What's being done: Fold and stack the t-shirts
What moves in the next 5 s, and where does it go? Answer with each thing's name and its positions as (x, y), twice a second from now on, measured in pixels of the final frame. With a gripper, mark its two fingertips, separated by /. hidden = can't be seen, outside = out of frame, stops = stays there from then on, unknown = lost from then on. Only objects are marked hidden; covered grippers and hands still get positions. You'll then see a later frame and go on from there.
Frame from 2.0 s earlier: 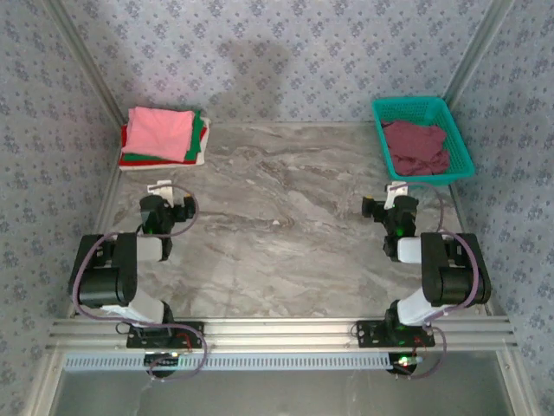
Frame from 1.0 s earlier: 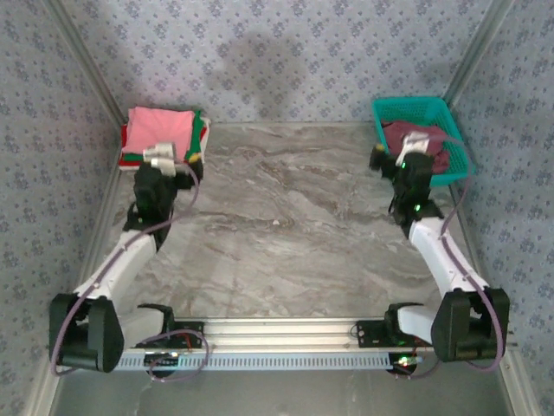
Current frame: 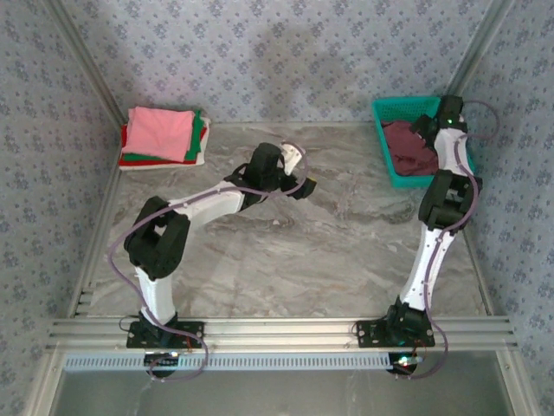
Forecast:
maroon t-shirt with star print: (415, 148) (415, 148) (415, 148) (413, 141) (399, 129) (336, 142) (290, 174) (272, 233) stops
robot's left gripper: (291, 164)/(313, 180) (286, 171)/(308, 187) (286, 173)/(308, 188) (283, 175)/(306, 190) (268, 158)/(294, 174) (237, 157)/(268, 173) (215, 188)/(245, 200) (216, 224)/(243, 231) (219, 253)/(243, 254) (186, 239)/(212, 229) (168, 238)/(189, 221)
robot's right gripper: (418, 129)/(438, 147) (409, 130)/(427, 149) (405, 141)/(411, 150) (411, 132)/(411, 133) (428, 62)/(428, 63) (372, 24)/(373, 24) (340, 131)/(358, 134) (330, 198)/(346, 203) (313, 201)/(329, 203) (255, 257)/(266, 240) (221, 301)/(224, 276)

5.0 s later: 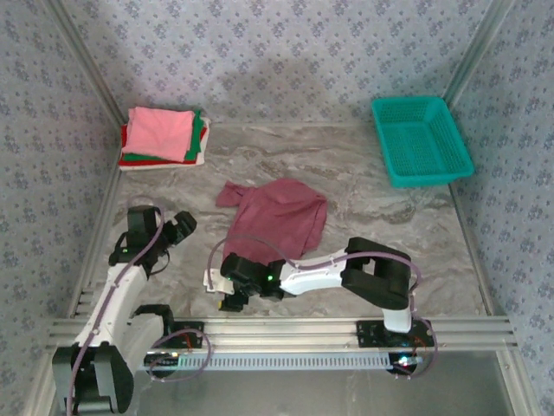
maroon t-shirt with star print: (272, 233) (273, 231) (278, 221) (296, 216) (315, 218) (312, 216) (299, 202) (290, 199) (287, 224) stops
robot's left gripper: (168, 238)/(189, 221) (172, 240)/(194, 224) (184, 217)/(207, 207) (205, 195)/(228, 190) (232, 190)/(253, 189) (251, 192)/(251, 192) (216, 161)/(216, 161) (171, 153)/(171, 153) (161, 141)/(161, 141) (229, 94)/(239, 101) (179, 109)/(211, 114)
robot's right gripper: (221, 301)/(224, 276) (227, 280)/(227, 279) (262, 197)/(262, 196) (346, 180)/(347, 180) (381, 185)/(381, 185) (375, 183)/(376, 183) (377, 162)/(378, 162) (397, 163)/(398, 163) (422, 166)/(423, 166) (380, 147)/(388, 148) (361, 131)/(379, 135)

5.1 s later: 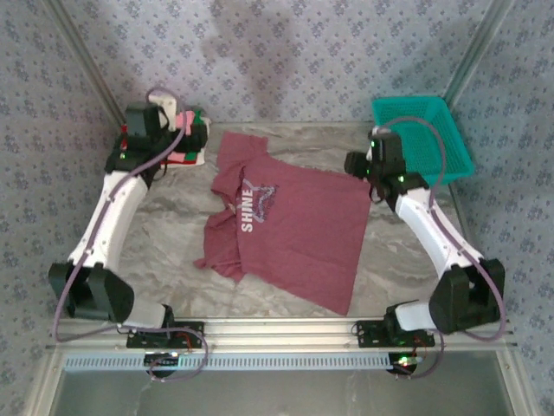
maroon t-shirt with star print: (285, 225) (285, 225) (285, 225) (278, 226) (277, 226) (276, 225) (279, 213) (280, 204) stops
robot's left gripper: (170, 130)/(202, 131) (210, 216)/(234, 215) (213, 214)/(213, 214) (178, 231)/(188, 222) (188, 187)/(202, 182) (207, 176)/(220, 171) (218, 165)/(229, 158) (220, 136)/(231, 129) (177, 187)/(195, 176) (179, 274)/(194, 260) (184, 272)/(198, 259)
robot's right gripper: (352, 158)/(370, 162) (355, 209)/(355, 209) (357, 213)/(358, 214) (365, 212)/(366, 212) (354, 185)/(355, 185) (345, 188)/(345, 188) (343, 165)/(343, 165) (335, 126)/(335, 127) (340, 162)/(348, 165) (337, 221)/(349, 222) (335, 215)/(350, 216)

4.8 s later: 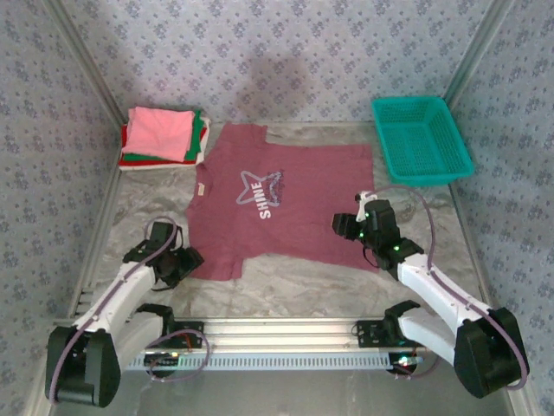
robot's left gripper: (183, 275)/(198, 262) (185, 270)/(193, 264) (190, 264)/(196, 260) (193, 266)/(193, 266) (191, 262)/(191, 262) (194, 256)/(194, 256) (196, 259)/(196, 259) (196, 262)/(196, 262) (197, 260)/(197, 260) (198, 262)/(198, 262) (194, 256)/(194, 256)
robot's right gripper: (336, 217)/(349, 218) (335, 215)/(351, 216) (335, 214)/(352, 215) (338, 215)/(356, 217) (371, 248)/(385, 259) (368, 258)/(379, 270) (372, 266)/(381, 276) (373, 268)/(380, 277) (374, 269)/(380, 275) (367, 253)/(372, 258) (374, 255)/(375, 255)

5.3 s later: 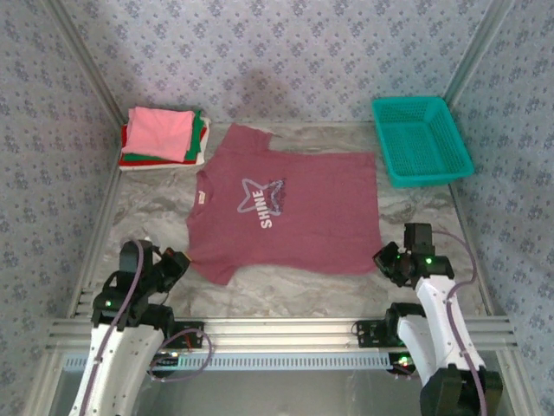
maroon t-shirt with star print: (280, 210) (275, 215) (276, 206) (276, 203) (276, 203) (275, 201) stops
robot's left gripper: (187, 259)/(187, 259) (184, 255)/(184, 255) (193, 223)/(193, 223) (189, 208)/(189, 208) (180, 218)/(180, 218) (181, 231)/(181, 231) (183, 207)/(183, 207) (182, 183)/(190, 180) (186, 194)/(199, 190) (203, 220)/(218, 217) (211, 229)/(226, 225)
robot's right gripper: (377, 262)/(377, 263) (375, 263)/(375, 264) (377, 239)/(378, 240) (374, 227)/(375, 228) (374, 231)/(375, 232) (374, 239)/(374, 239) (372, 220)/(373, 220) (372, 200)/(376, 207) (371, 210)/(375, 216) (356, 222)/(361, 228) (354, 218)/(359, 223)

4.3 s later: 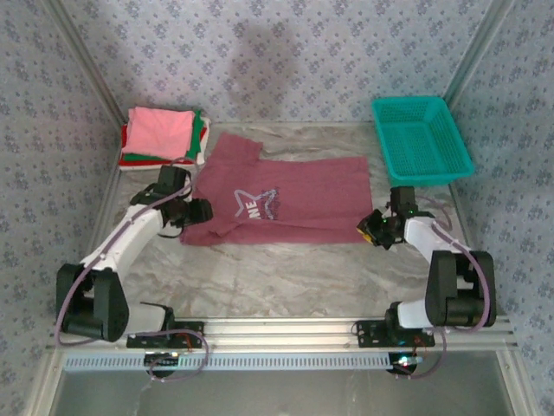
robot's left gripper: (193, 218)/(208, 214) (209, 224)/(224, 220) (213, 231)/(226, 227) (221, 220)/(221, 220) (223, 189)/(230, 188) (191, 203)/(206, 200) (203, 205)/(216, 203) (221, 199)/(221, 199) (220, 196)/(232, 196) (230, 202)/(230, 202) (244, 180)/(248, 181)
robot's right gripper: (359, 229)/(364, 235) (355, 220)/(360, 226) (353, 217)/(357, 222) stops

